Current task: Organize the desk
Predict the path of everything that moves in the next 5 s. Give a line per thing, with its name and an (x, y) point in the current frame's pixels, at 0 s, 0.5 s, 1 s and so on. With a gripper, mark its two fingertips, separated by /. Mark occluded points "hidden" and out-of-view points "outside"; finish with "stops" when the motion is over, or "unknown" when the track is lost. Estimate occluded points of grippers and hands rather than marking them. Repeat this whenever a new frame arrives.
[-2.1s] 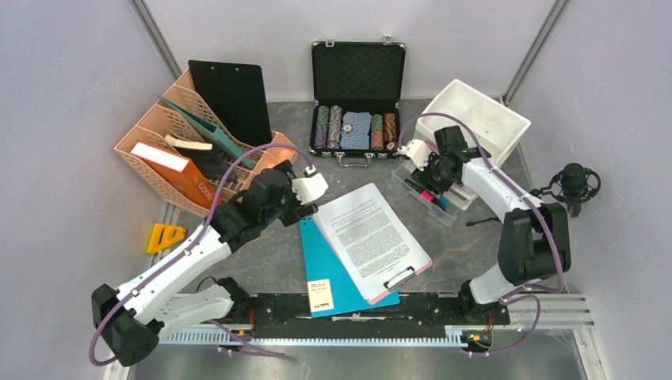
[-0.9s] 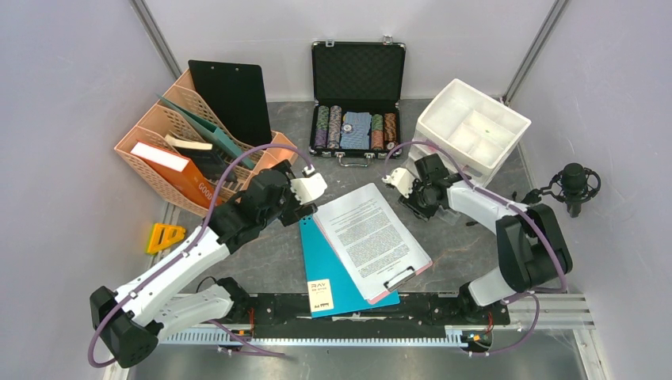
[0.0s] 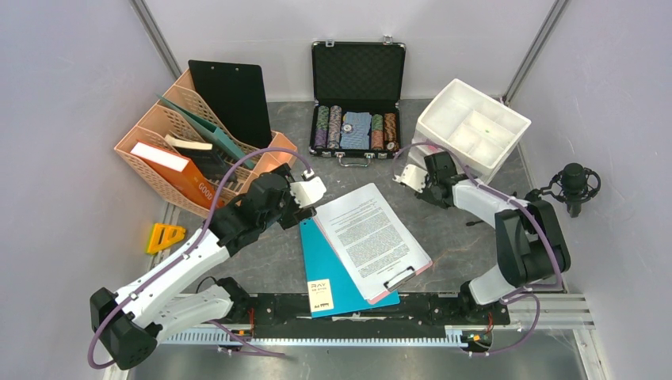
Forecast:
white plastic drawer unit: (468, 136) (468, 135) (468, 129) (470, 120) (471, 111) stops
clear drawer with markers: (454, 166) (454, 164) (455, 158) (457, 149) (458, 140) stops
robot's right gripper: (443, 201)/(446, 193) (462, 213)/(466, 205) (475, 197)/(478, 188) (480, 170)/(485, 162) (497, 172)/(499, 162) (464, 147)/(477, 132) (439, 89)/(459, 79) (416, 81)/(435, 76) (419, 79)/(438, 74) (426, 76)/(447, 70) (425, 89)/(442, 86)

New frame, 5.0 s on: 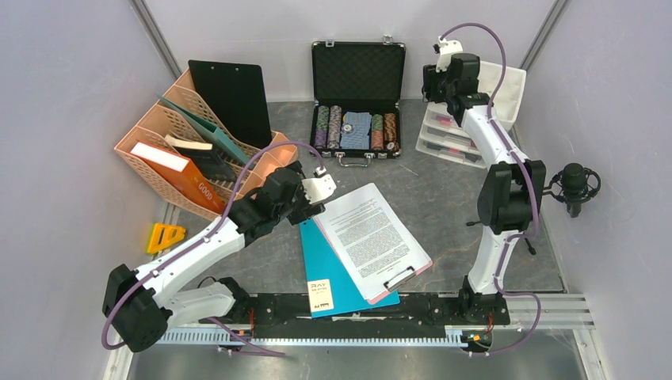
white plastic drawer unit: (471, 109) (471, 111) (464, 112) (458, 113) stops
robot's left gripper: (288, 176)/(303, 203) (286, 174)/(302, 201) (285, 174)/(302, 201) (283, 175)/(300, 201) (277, 176)/(295, 202) (248, 165)/(275, 185) (282, 185)/(302, 206) (320, 187)/(337, 201) (333, 190)/(349, 200) (338, 194)/(352, 203) (345, 190)/(357, 197)
robot's right gripper: (425, 89)/(441, 86) (427, 100)/(437, 98) (414, 105)/(423, 103) (413, 108)/(427, 103) (412, 110)/(436, 94) (385, 169)/(399, 142) (390, 231)/(393, 202) (409, 257)/(406, 226) (414, 277)/(405, 248) (404, 276)/(398, 251) (400, 272)/(396, 249)

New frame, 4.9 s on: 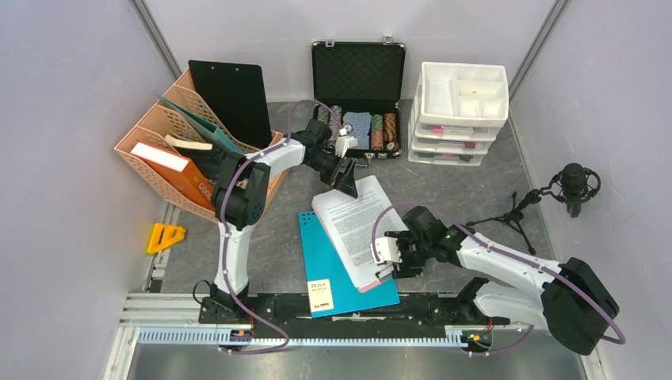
pink clipboard with printed pages: (368, 233) (360, 229) (358, 231) (355, 233) (356, 231) (358, 228) (359, 207) (359, 204) (351, 179) (337, 155) (335, 151)
robot's left gripper: (345, 191)/(357, 197) (336, 189)/(345, 194) (329, 191)/(335, 195) (323, 197)/(328, 201) (325, 196)/(331, 200) (331, 191)/(335, 193) (332, 199)/(334, 199) (331, 200)/(331, 200) (321, 184)/(321, 184) (299, 163)/(299, 163) (301, 170)/(301, 170)
robot's right gripper: (401, 272)/(396, 248) (396, 266)/(394, 244) (396, 264)/(394, 243) (396, 264)/(394, 243) (396, 264)/(393, 243) (396, 264)/(394, 243) (405, 230)/(407, 211) (420, 226)/(426, 200) (421, 204)/(438, 178) (400, 176)/(414, 151) (390, 176)/(396, 155)

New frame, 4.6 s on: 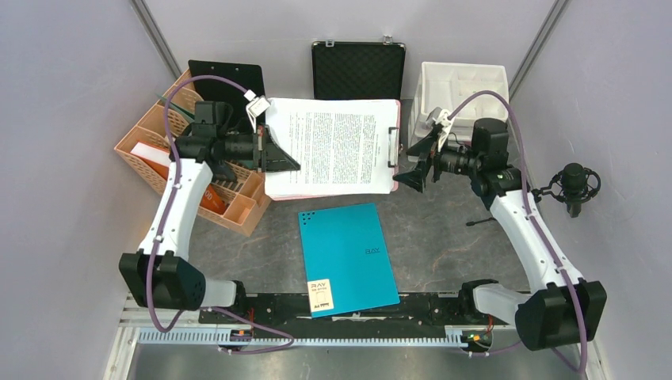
pink clipboard with printed pages: (333, 148) (335, 153) (338, 156) (339, 158) (348, 151) (364, 136) (377, 134) (392, 136) (395, 136) stops
orange desk file organizer: (205, 157) (205, 157) (205, 157) (205, 157) (205, 157) (205, 157) (205, 157) (205, 157) (207, 159) (211, 161) (221, 166)
robot's left gripper: (300, 166)/(300, 166) (302, 170)/(302, 170) (303, 178)/(303, 178) (303, 179)/(303, 179) (292, 160)/(302, 170) (262, 155)/(285, 168) (270, 170)/(292, 185) (276, 175)/(291, 186) (279, 177)/(283, 181) (282, 190)/(283, 192) (286, 208)/(287, 210)
robot's right gripper: (394, 175)/(406, 152) (390, 176)/(396, 156) (389, 172)/(389, 157) (386, 167)/(385, 166) (395, 146)/(396, 145) (402, 146)/(402, 145) (411, 143)/(412, 142) (421, 145)/(423, 144) (426, 144)/(427, 143) stops

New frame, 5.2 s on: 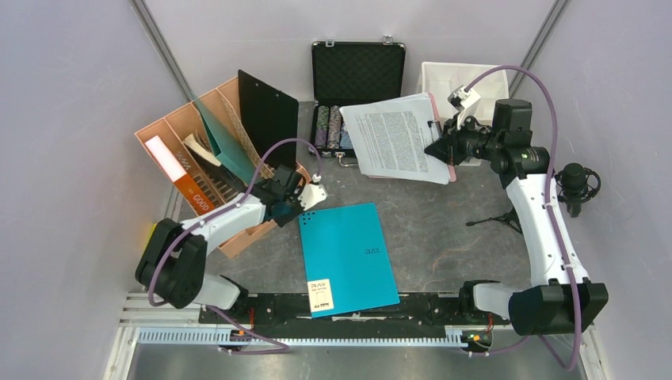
pink clipboard with printed pages: (399, 139) (381, 147) (367, 160) (354, 173) (341, 186) (335, 193) (331, 194) (305, 177) (272, 135) (254, 107) (248, 100)
robot's left gripper: (284, 210)/(288, 218) (290, 163)/(309, 188) (294, 133)/(315, 162) (301, 130)/(320, 161) (316, 141)/(328, 173) (337, 166)/(340, 189) (338, 188)/(338, 188) (310, 166)/(310, 166) (255, 112)/(255, 112) (244, 85)/(244, 85) (250, 79)/(250, 79)
robot's right gripper: (426, 147)/(427, 146) (413, 155)/(414, 153) (397, 162)/(398, 160) (382, 177)/(383, 176) (374, 185)/(374, 183) (372, 189)/(372, 187) (372, 192)/(373, 180) (386, 170)/(403, 137) (406, 149)/(430, 124) (405, 152)/(428, 129) (406, 153)/(429, 131)

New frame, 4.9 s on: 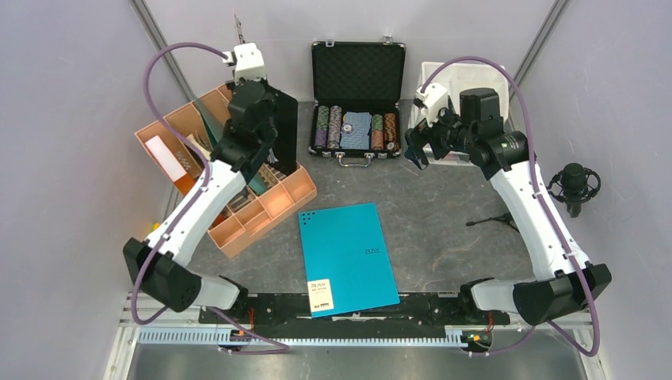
pink clipboard with printed pages: (247, 100) (257, 102) (262, 116) (267, 125) stops
teal folder with label: (348, 259) (348, 259) (348, 259) (348, 259) (348, 259) (348, 259) (348, 259) (348, 259) (348, 257) (355, 249) (362, 240)
robot's left gripper: (248, 79)/(248, 79) (263, 93)/(263, 93) (266, 113)/(266, 113) (263, 125)/(290, 122) (270, 128)/(302, 139) (308, 186)/(324, 208) (331, 196)/(342, 213) (330, 200)/(340, 216) (325, 206)/(334, 223) (324, 204)/(333, 220) (332, 198)/(337, 206)
robot's right gripper: (406, 152)/(429, 130) (405, 159)/(427, 138) (403, 166)/(424, 145) (400, 175)/(418, 153) (393, 211)/(403, 184) (373, 264)/(369, 231) (362, 295)/(349, 264) (360, 317)/(341, 289) (357, 307)/(344, 283) (382, 285)/(374, 261) (390, 281)/(384, 258)

